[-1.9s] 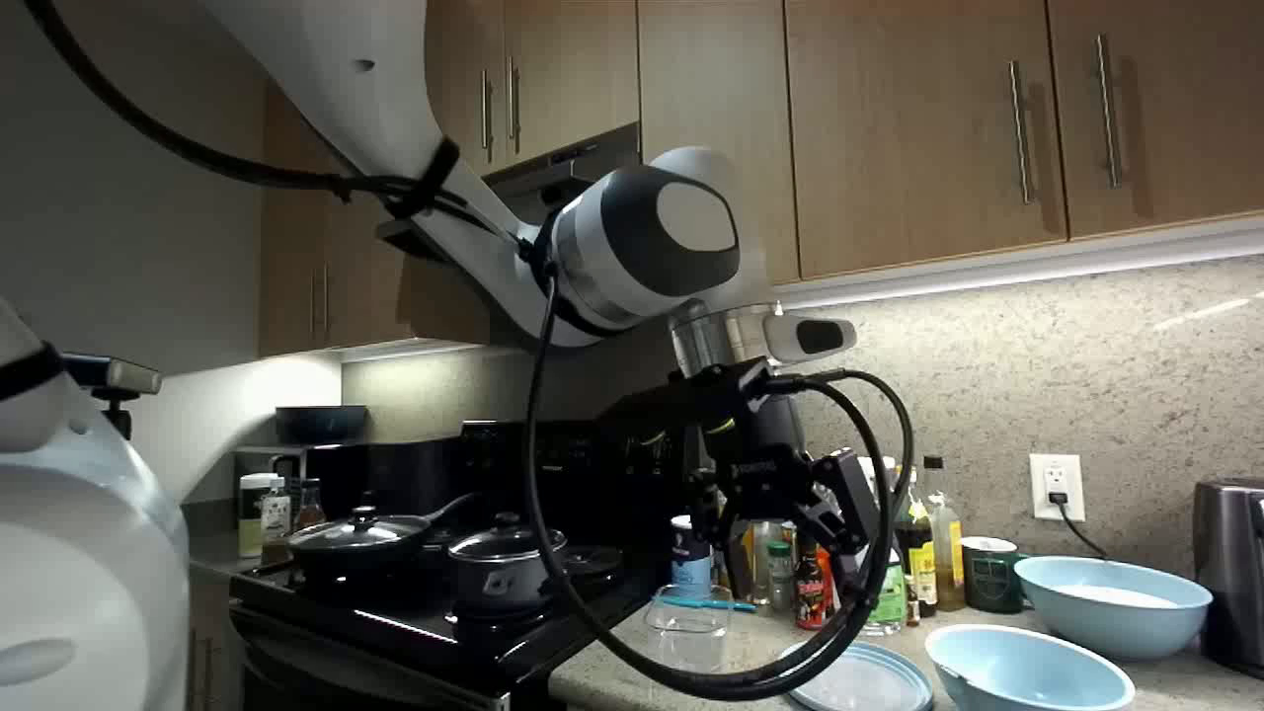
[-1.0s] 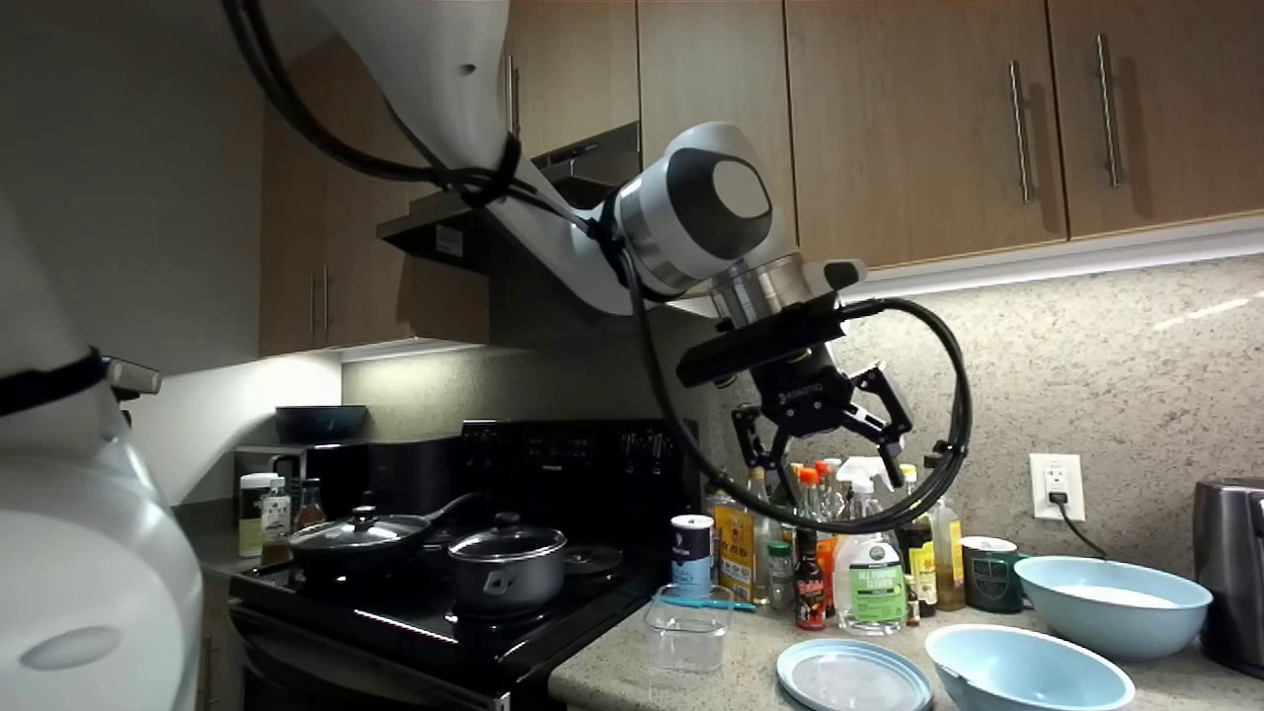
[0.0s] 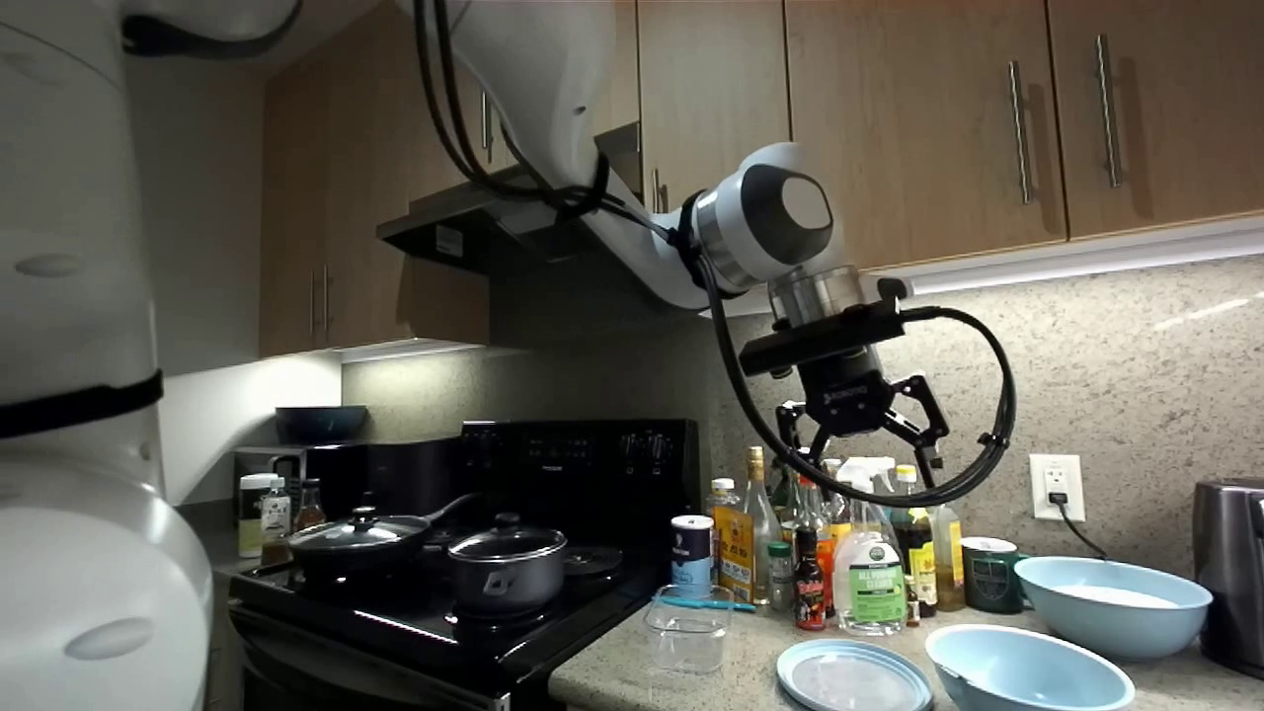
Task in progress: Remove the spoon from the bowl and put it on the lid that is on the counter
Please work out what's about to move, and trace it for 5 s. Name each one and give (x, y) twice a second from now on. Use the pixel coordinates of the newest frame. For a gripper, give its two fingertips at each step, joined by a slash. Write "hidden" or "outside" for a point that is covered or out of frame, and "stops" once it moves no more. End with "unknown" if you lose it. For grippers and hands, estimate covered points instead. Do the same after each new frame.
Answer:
gripper: (926, 487)/(834, 499) (1003, 542)/(908, 552) (1043, 561)/(945, 575) (992, 605)/(897, 602) (980, 655)/(886, 642) (945, 677)/(849, 647) (942, 699)/(853, 662) (947, 661)/(872, 625) (1006, 666)/(933, 631) (1017, 681)/(941, 645) (1028, 691)/(952, 654)

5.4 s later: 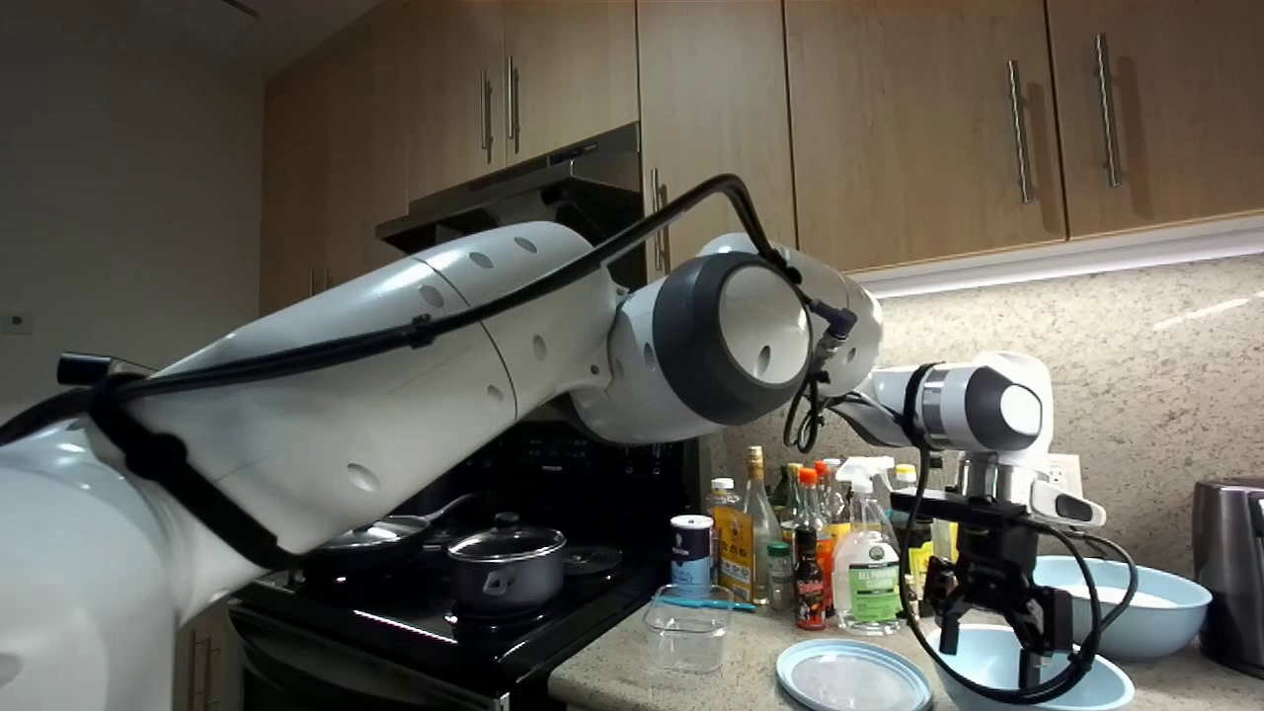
gripper: (1025, 691)/(951, 657) (1005, 693)/(966, 676) (986, 697)/(983, 695) (983, 685)/(978, 682) (992, 674)/(958, 658) (1011, 691)/(940, 659) (991, 662)/(918, 632) (973, 647)/(902, 620) (928, 663)/(860, 635) (928, 678)/(860, 648) (944, 696)/(889, 670)

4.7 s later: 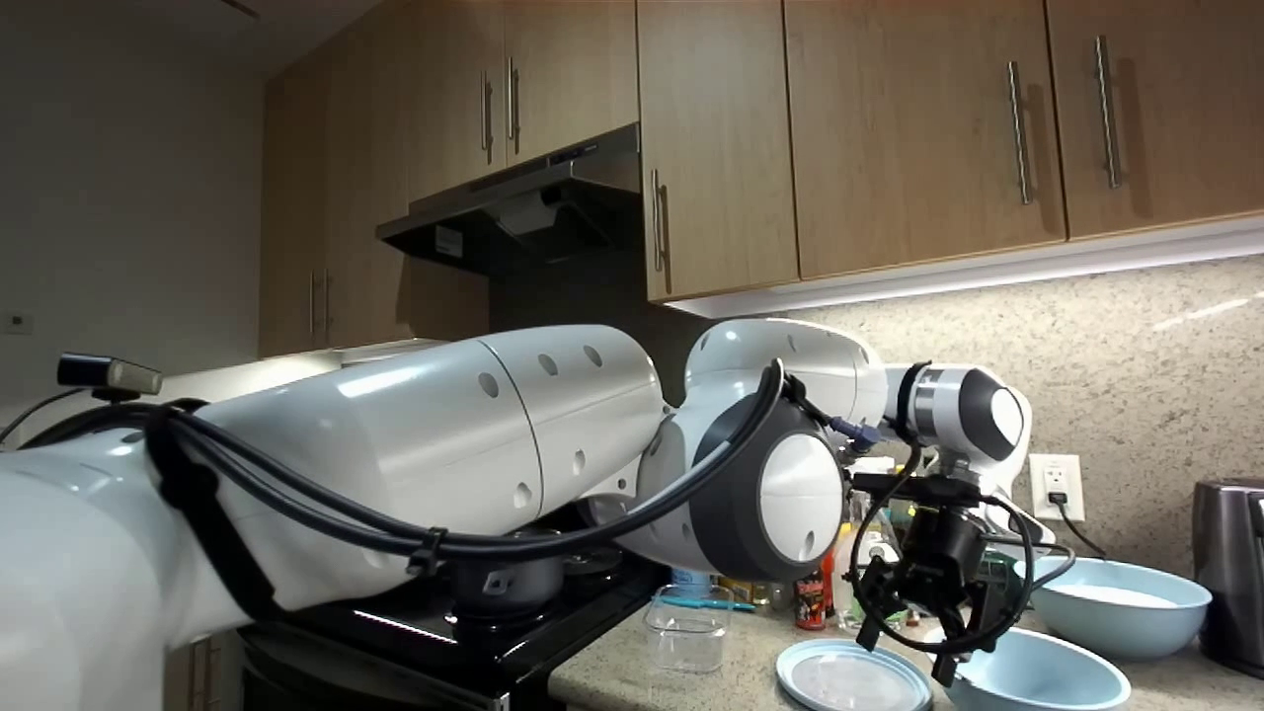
gripper: (936, 681)/(867, 650) (954, 705)/(904, 682) (970, 702)/(894, 669) (971, 703)/(895, 669) (974, 703)/(898, 669) (977, 709)/(912, 679) (959, 709)/(931, 697) (948, 707)/(944, 705) (961, 692)/(957, 691) (952, 640)/(948, 638) (937, 615)/(933, 614)

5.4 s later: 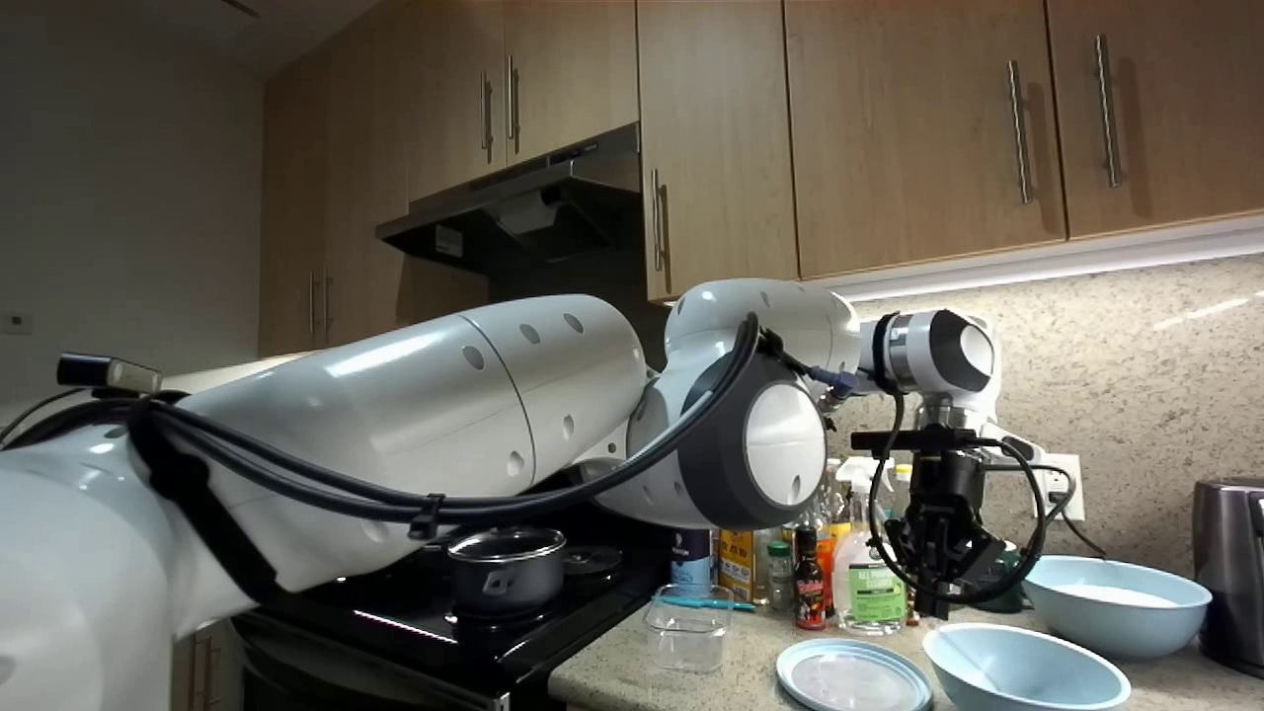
gripper: (938, 619)/(925, 615) (969, 625)/(918, 611) (966, 660)/(890, 635) (954, 688)/(879, 659) (944, 685)/(878, 653) (938, 683)/(878, 650) (940, 693)/(896, 662) (921, 698)/(900, 682) (923, 698)/(898, 679) (940, 698)/(899, 668) (949, 695)/(904, 663)

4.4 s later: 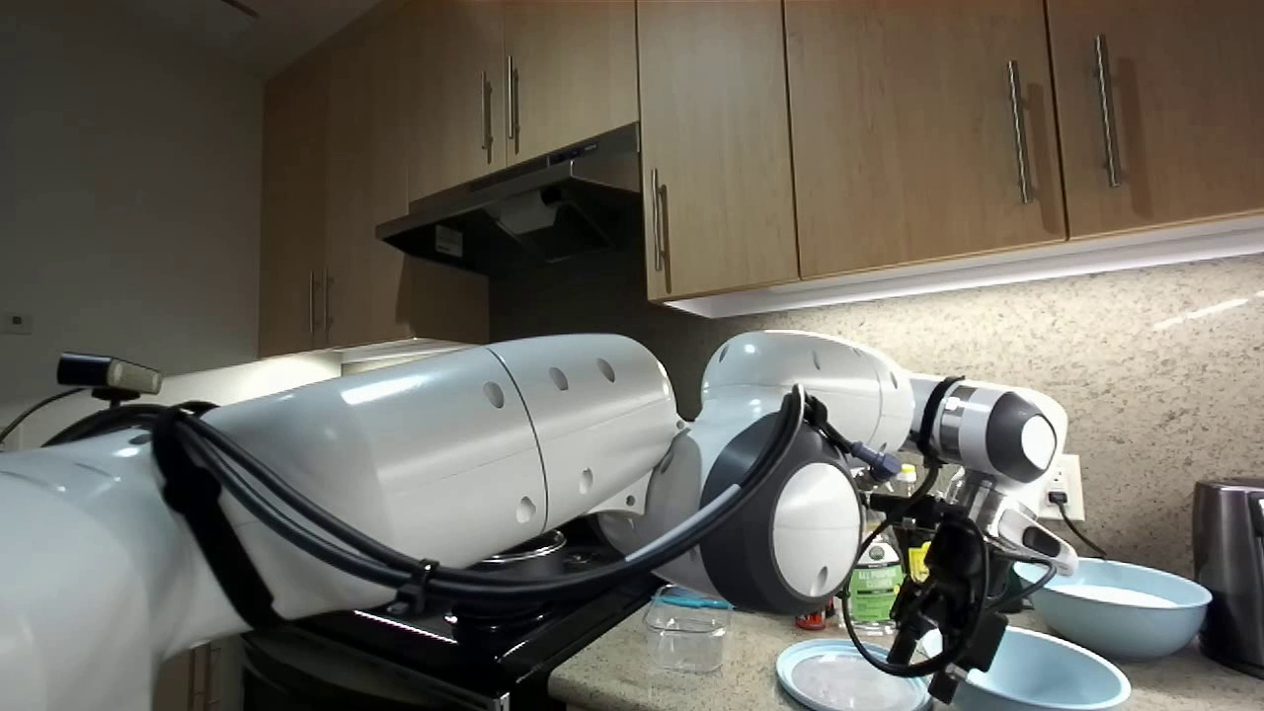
spoon with light blue handle: (991, 693) (991, 693) (992, 693) (993, 692) (993, 688) (987, 675) (980, 667) (978, 671) stops
gripper: (935, 699)/(897, 671) (948, 696)/(904, 663) (940, 697)/(906, 672) (926, 692)/(915, 684) (921, 686)/(918, 684) (921, 653)/(919, 651) (908, 630)/(906, 629) (918, 632)/(917, 632) (927, 637)/(912, 630) (909, 641)/(874, 623) (904, 639)/(871, 616)

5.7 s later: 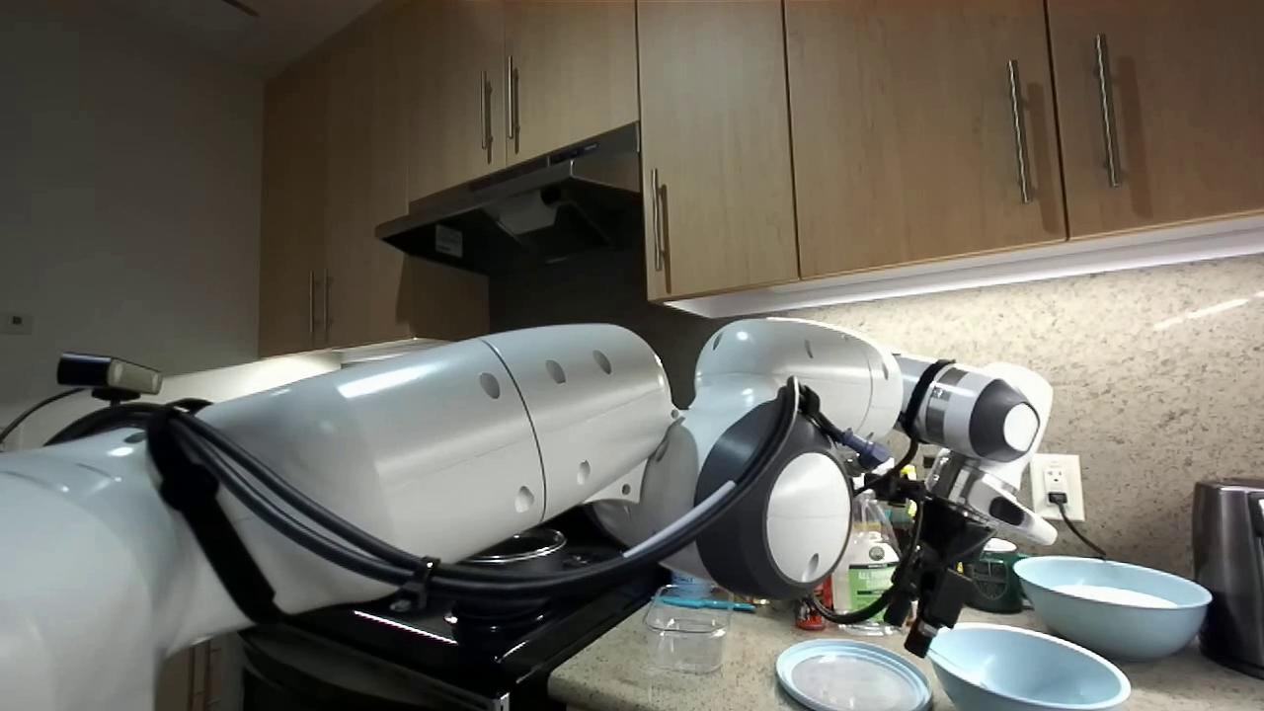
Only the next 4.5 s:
spoon with light blue handle: (980, 679) (980, 679) (980, 679) (988, 683) (995, 683) (998, 679) (1001, 675) (982, 644) (936, 594) (899, 659)
gripper: (912, 652)/(893, 627) (904, 664)/(893, 647) (917, 667)/(907, 650) (928, 662)/(910, 633) (934, 661)/(916, 632) (925, 658)/(917, 643) (921, 654)/(918, 649) (904, 624)/(901, 620) (870, 582)/(867, 580) (840, 575)/(836, 573)

